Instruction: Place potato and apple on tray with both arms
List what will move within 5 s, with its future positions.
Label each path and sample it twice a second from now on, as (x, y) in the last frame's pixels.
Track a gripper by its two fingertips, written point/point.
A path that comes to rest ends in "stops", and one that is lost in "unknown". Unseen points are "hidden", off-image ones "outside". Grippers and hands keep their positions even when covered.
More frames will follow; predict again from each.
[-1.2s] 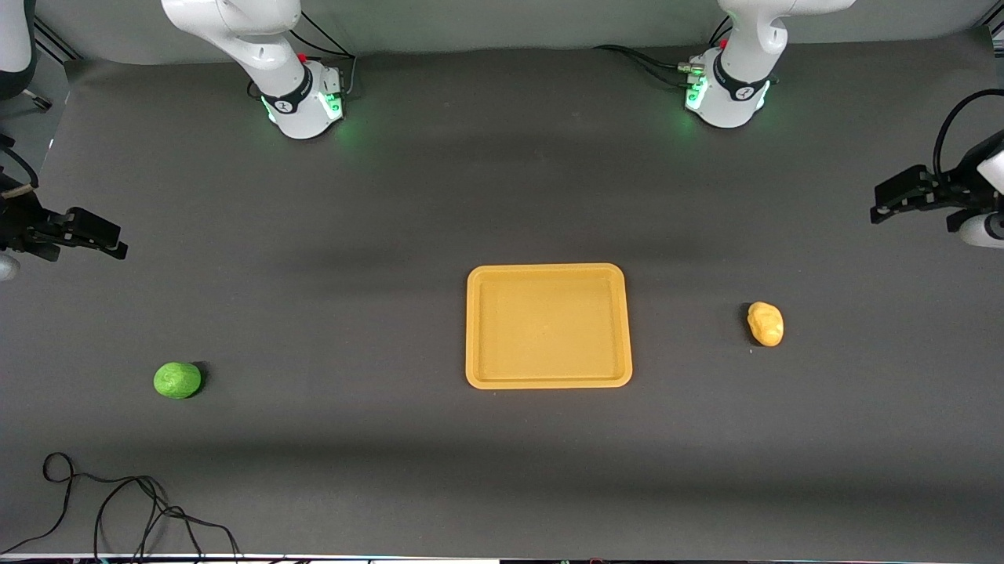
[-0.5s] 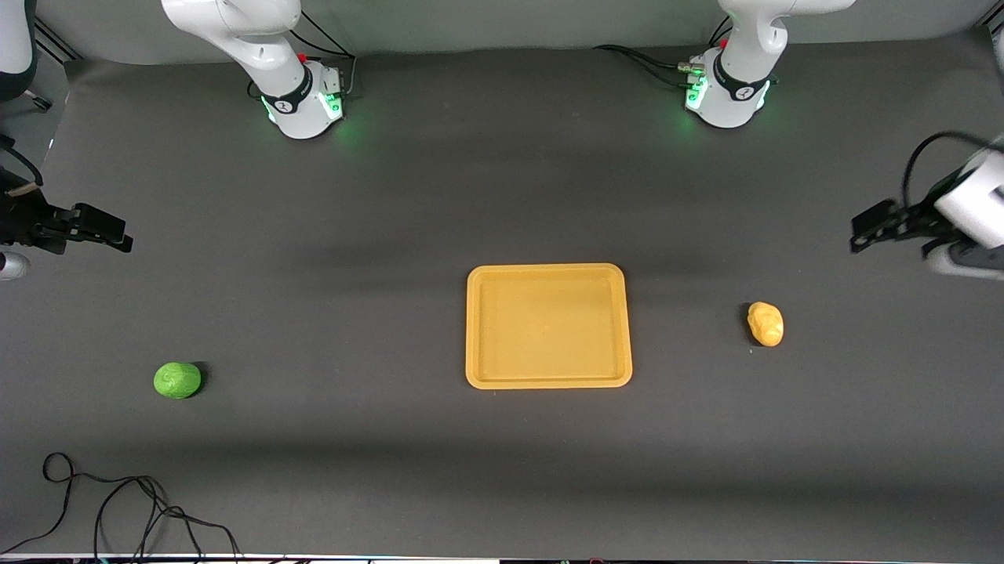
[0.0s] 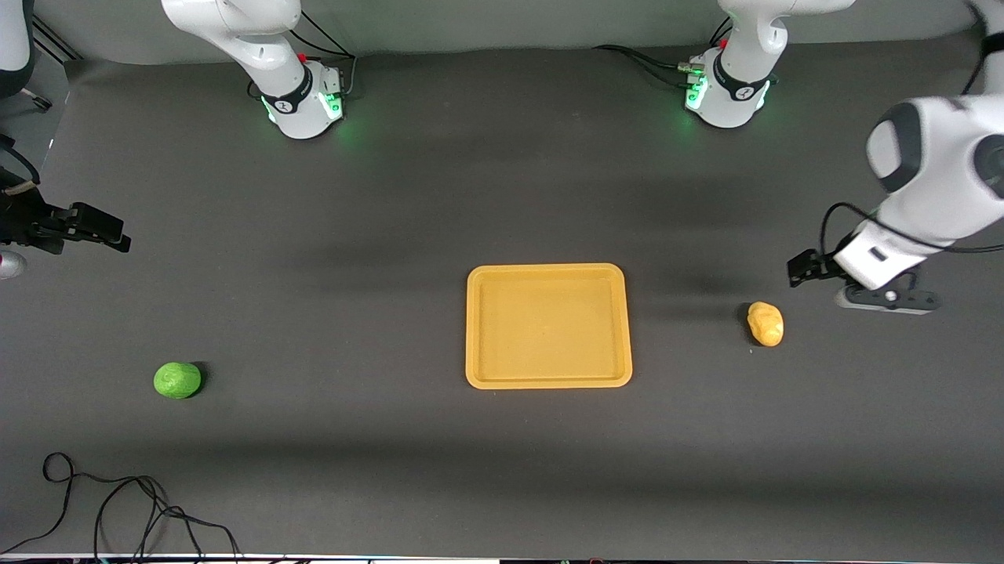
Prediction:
yellow potato: (766, 324) (768, 326) (774, 331) (775, 336) hidden hidden hidden hidden (602, 315) stops
green apple: (177, 379) (177, 379) (177, 379) (177, 379) (177, 379) (177, 379) (177, 379) (177, 379) (177, 379) (177, 379) (153, 374)
robot's left gripper: (793, 284)/(844, 287) (762, 303)/(805, 303) (760, 317)/(785, 316) (760, 320)/(786, 318) (628, 297)/(653, 291) (586, 300)/(609, 293) (590, 306)/(613, 299) (582, 313)/(622, 302) (627, 321)/(673, 305) (758, 287)/(814, 277) (801, 266)/(860, 258)
robot's right gripper: (62, 247)/(124, 246) (61, 248)/(122, 247) (64, 251)/(125, 250) (60, 255)/(121, 255) (49, 256)/(109, 257) (48, 257)/(108, 258) (13, 300)/(75, 298) (9, 342)/(64, 335) (95, 383)/(140, 378) (146, 385)/(185, 382) (165, 382)/(198, 380)

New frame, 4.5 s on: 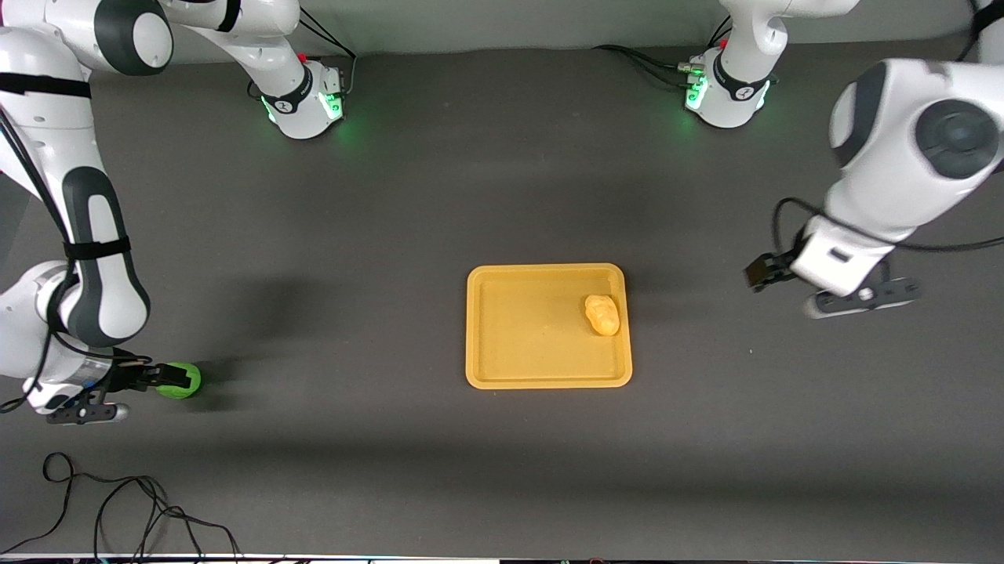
green apple: (177, 379) (153, 374) (129, 369) (207, 342) (350, 301) (493, 261) (529, 313) (533, 326) stops
robot's left gripper: (756, 288)/(813, 277) (800, 266)/(858, 259) (851, 245)/(913, 239) (851, 229)/(916, 226) (851, 226)/(917, 227) (857, 226)/(921, 227) (866, 223)/(933, 225) (861, 221)/(928, 225) (850, 220)/(917, 225) (847, 220)/(914, 225) (858, 231)/(926, 235)
robot's right gripper: (145, 385)/(185, 382) (165, 382)/(198, 380) (142, 385)/(174, 382) (54, 330)/(98, 324) (260, 292)/(307, 293) (468, 265)/(509, 272) (507, 316)/(541, 322) (510, 329)/(542, 335) (512, 326)/(553, 332) (471, 310)/(519, 321) (312, 295)/(372, 303)

